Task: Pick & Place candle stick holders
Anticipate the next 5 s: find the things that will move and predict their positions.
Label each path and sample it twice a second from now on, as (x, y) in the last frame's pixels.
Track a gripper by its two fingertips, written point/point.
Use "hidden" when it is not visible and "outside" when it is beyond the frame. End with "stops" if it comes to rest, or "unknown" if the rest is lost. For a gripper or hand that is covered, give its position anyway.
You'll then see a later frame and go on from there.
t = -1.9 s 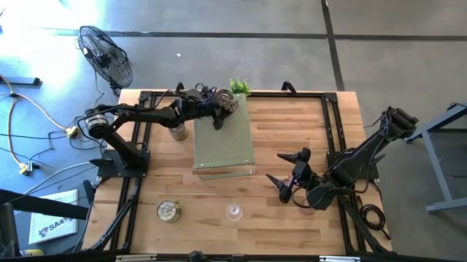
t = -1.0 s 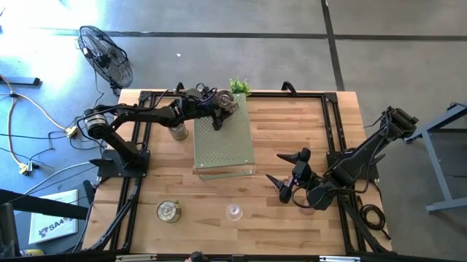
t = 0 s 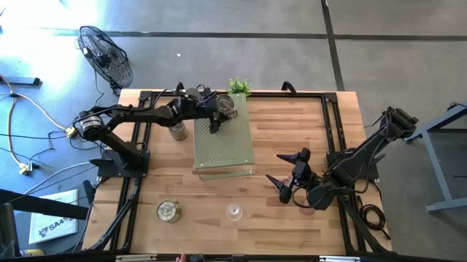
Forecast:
robot's left gripper: (227, 102)/(231, 118) (226, 99)/(231, 114) (227, 100)/(232, 115) (227, 100)/(232, 115) (228, 102)/(232, 118) (233, 108)/(232, 125) (227, 99)/(231, 117) (207, 82)/(214, 102) (182, 113)/(175, 136) (168, 135)/(159, 155) (167, 139)/(161, 155)
robot's right gripper: (266, 175)/(276, 156) (266, 175)/(276, 156) (265, 194)/(270, 173) (276, 221)/(271, 199) (277, 223)/(272, 202) (277, 223)/(272, 202) (277, 223)/(272, 202) (277, 223)/(272, 201) (266, 203)/(266, 181) (277, 191)/(286, 178) (281, 186)/(294, 177)

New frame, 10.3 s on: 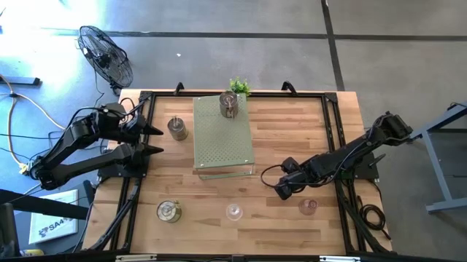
pink glass candle holder: hidden hidden (278, 183) (279, 179) hidden hidden hidden hidden hidden hidden (232, 153)
robot's left gripper: (164, 134)/(164, 149) (162, 121)/(167, 135) (161, 124)/(166, 138) (162, 127)/(166, 142) (173, 132)/(174, 147) (175, 131)/(173, 147) (175, 133)/(171, 149) (175, 133)/(171, 150) (175, 134)/(171, 150) (175, 134)/(171, 150) (173, 133)/(170, 147)
robot's right gripper: (284, 185)/(289, 181) (281, 186)/(286, 181) (280, 187)/(285, 181) (279, 178)/(284, 172) (271, 165)/(275, 158) (250, 157)/(254, 150) (240, 152)/(244, 145) (236, 151)/(241, 145) (234, 153)/(240, 144) (228, 150)/(234, 141) (230, 149)/(237, 139)

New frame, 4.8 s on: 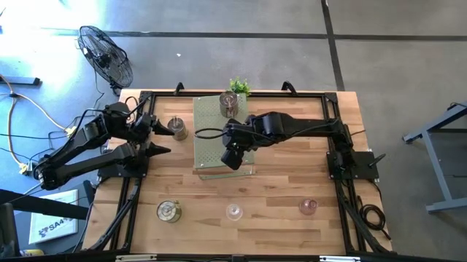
robot's left gripper: (175, 134)/(171, 150) (159, 124)/(155, 138) (141, 108)/(149, 124) (157, 107)/(165, 125) (170, 106)/(177, 123) (173, 114)/(179, 131) (172, 114)/(178, 131) (172, 116)/(177, 133) (171, 114)/(177, 131) (172, 116)/(178, 133) (174, 121)/(180, 136)
robot's right gripper: (230, 149)/(236, 140) (232, 162)/(237, 151) (233, 195)/(237, 183) (227, 220)/(230, 207) (231, 230)/(233, 217) stops

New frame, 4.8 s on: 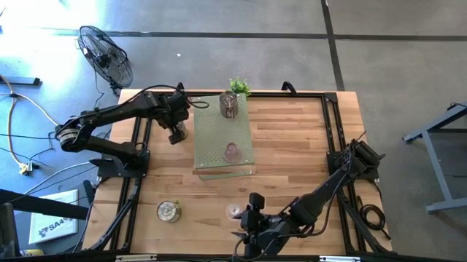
robot's left gripper: (173, 120)/(180, 135) (174, 122)/(181, 137) (175, 122)/(181, 138) (175, 120)/(181, 135) (174, 120)/(181, 136) (175, 118)/(182, 134) (182, 114)/(189, 129) (181, 114)/(188, 130) (175, 114)/(182, 131) (170, 113)/(178, 128) (171, 115)/(178, 130)

